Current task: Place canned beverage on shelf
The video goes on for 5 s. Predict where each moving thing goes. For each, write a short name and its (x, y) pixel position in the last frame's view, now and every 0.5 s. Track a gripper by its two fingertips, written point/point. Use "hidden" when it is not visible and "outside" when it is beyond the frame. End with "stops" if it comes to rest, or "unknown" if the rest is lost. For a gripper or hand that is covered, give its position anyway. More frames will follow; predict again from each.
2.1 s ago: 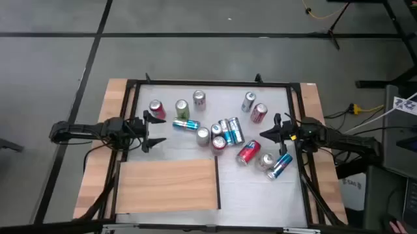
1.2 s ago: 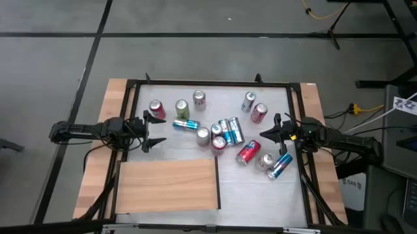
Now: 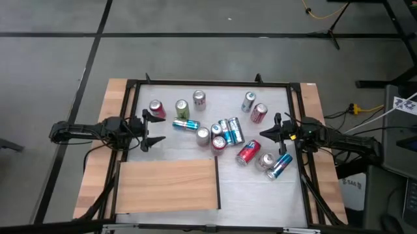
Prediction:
robot's left gripper: (166, 120)/(166, 137) (155, 105)/(157, 122) (159, 94)/(166, 110) (161, 85)/(170, 99) (151, 91)/(161, 102) (150, 91)/(160, 102) (150, 95)/(162, 103) (149, 102)/(162, 108) (151, 103)/(164, 110) (153, 101)/(162, 112) (156, 99)/(157, 113)

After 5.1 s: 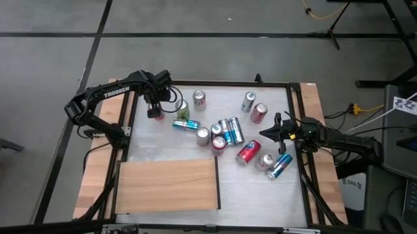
robot's left gripper: (156, 99)/(157, 113) (155, 100)/(158, 112) (153, 102)/(160, 109) (151, 105)/(161, 105) (150, 105)/(162, 105) (150, 104)/(162, 104) (150, 104)/(162, 104) (149, 104)/(164, 104) (149, 103)/(165, 104) (151, 95)/(166, 98) (155, 94)/(162, 107)

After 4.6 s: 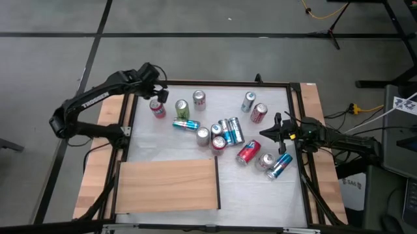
red soda can: (158, 109) (158, 108) (158, 108) (158, 109) (158, 109) (159, 109) (159, 110) (160, 112) (161, 114) (151, 141) (142, 168)
robot's left gripper: (152, 93)/(166, 98) (155, 95)/(160, 109) (155, 95)/(157, 111) (157, 98)/(158, 113) (157, 99)/(158, 114) (156, 101)/(156, 115) (158, 103)/(159, 114) (156, 109)/(157, 119) (158, 104)/(159, 116) (164, 114)/(167, 126) (150, 153)/(151, 165)

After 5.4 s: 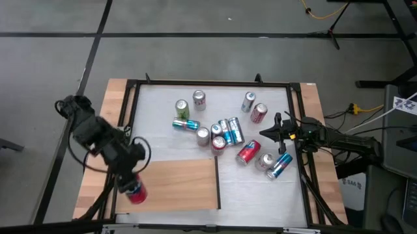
red soda can: (134, 190) (132, 194) (130, 197) stops
robot's left gripper: (127, 177)/(132, 189) (124, 190)/(130, 202) (118, 192)/(126, 204) (119, 191)/(128, 202) (117, 192)/(128, 203) (118, 191)/(130, 203) stops

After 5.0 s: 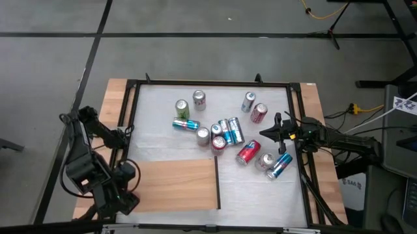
robot's left gripper: (116, 193)/(131, 206) (123, 186)/(138, 197) (140, 165)/(154, 172) (156, 140)/(171, 147) (166, 122)/(179, 132) (170, 112)/(182, 123) stops
robot's right gripper: (260, 133)/(260, 133) (260, 133)/(260, 133) (260, 133)/(260, 133) (261, 132)/(261, 130) (271, 130)/(265, 122) (271, 118)/(266, 108) (235, 138)/(232, 125) (223, 149)/(222, 135) (221, 148)/(221, 134) (221, 149)/(222, 136) (218, 151)/(219, 138)

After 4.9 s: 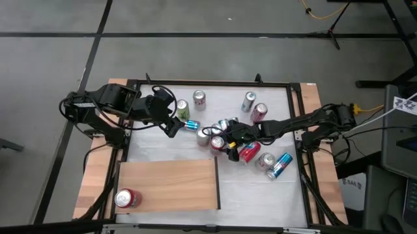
red soda can: (217, 146) (216, 146) (214, 146) (213, 146) (212, 146) (210, 146) stops
robot's right gripper: (219, 150)/(219, 138) (217, 151)/(218, 138) (214, 150)/(215, 137) (213, 149)/(214, 136) (212, 149)/(213, 136) (210, 148)/(211, 137) (209, 148)/(210, 137) (207, 146)/(208, 136) (208, 146)/(208, 138) (208, 149)/(209, 136) (207, 155)/(205, 138)

